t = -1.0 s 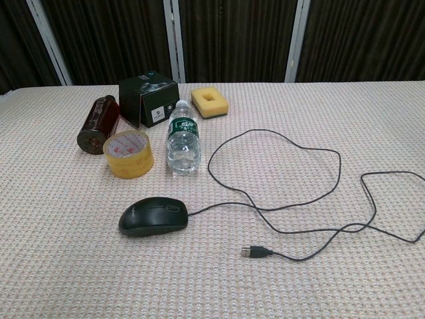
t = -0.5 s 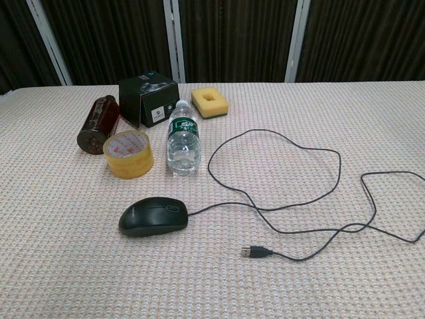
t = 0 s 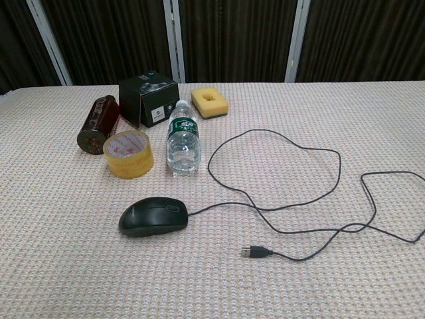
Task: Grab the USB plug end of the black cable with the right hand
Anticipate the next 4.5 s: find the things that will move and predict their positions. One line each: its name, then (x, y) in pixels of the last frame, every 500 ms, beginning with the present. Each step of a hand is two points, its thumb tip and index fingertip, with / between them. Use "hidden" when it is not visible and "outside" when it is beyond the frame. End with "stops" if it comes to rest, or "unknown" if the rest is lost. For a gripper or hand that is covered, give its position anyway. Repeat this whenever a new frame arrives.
black USB plug: (257, 252) (257, 252) (257, 252) (257, 252) (257, 252) (257, 253) (257, 256) (259, 259) (253, 232) (262, 142)
right robot hand: outside (424, 143)/(411, 91) (342, 214)/(307, 168) (302, 233)/(281, 198) (281, 251)/(267, 226) (269, 260)/(260, 241) (260, 264)/(255, 250) (256, 267)/(256, 257) (250, 238)/(250, 229) (260, 147)/(262, 137)

